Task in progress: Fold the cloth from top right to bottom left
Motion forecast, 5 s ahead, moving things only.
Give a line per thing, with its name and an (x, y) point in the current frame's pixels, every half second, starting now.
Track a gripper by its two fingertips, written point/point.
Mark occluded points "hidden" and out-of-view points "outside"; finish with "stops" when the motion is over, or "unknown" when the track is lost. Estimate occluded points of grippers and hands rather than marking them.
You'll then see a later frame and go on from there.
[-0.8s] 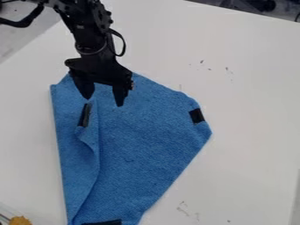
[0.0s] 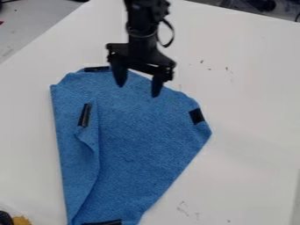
blue cloth with black tape: (120, 139) (120, 139) (120, 139) (120, 139) (120, 139) (121, 138) (121, 137) (108, 146) (95, 151) (87, 146) (81, 147)
black robot gripper: (120, 87)/(154, 97) (143, 96)/(176, 106) (166, 106)/(198, 114) (189, 115)/(221, 122) (197, 124)/(209, 122) (196, 122)/(205, 119) (189, 112)/(196, 108) (129, 115)/(136, 112) (79, 111)/(86, 110) (53, 126)/(60, 125) (44, 142)/(49, 140)

